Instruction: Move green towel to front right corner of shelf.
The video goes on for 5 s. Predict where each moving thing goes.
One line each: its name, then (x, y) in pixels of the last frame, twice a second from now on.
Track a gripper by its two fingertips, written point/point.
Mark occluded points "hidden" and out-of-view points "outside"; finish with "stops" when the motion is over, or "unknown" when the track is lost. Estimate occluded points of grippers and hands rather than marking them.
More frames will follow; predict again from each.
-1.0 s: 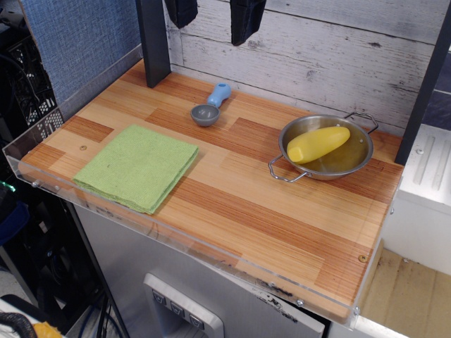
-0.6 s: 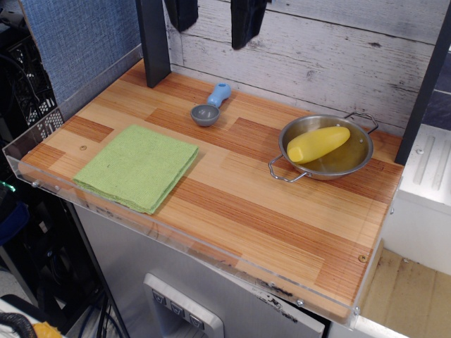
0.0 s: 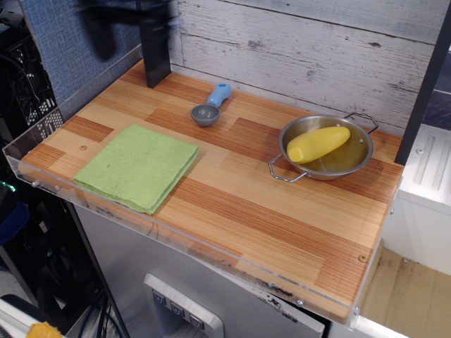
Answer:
green towel: (137, 168) (137, 168) (137, 168) (138, 169) (141, 169) (158, 172) (217, 180) (256, 198) (295, 236) (292, 242) (284, 234)
steel two-handled pan: (326, 147) (326, 147) (326, 147) (326, 147) (326, 147) (326, 147) (326, 147) (331, 147) (338, 147) stops
yellow toy banana: (317, 144) (317, 144) (317, 144) (317, 144) (317, 144) (317, 144) (317, 144) (324, 147) (345, 158) stops
black robot gripper: (105, 59)/(155, 73) (87, 111)/(134, 123) (96, 146)/(137, 158) (103, 159)/(142, 173) (109, 164)/(147, 178) (123, 167)/(164, 180) (182, 173)/(225, 188) (218, 188)/(264, 207) (254, 223)/(302, 247) (248, 218)/(298, 241) (230, 156)/(286, 175)

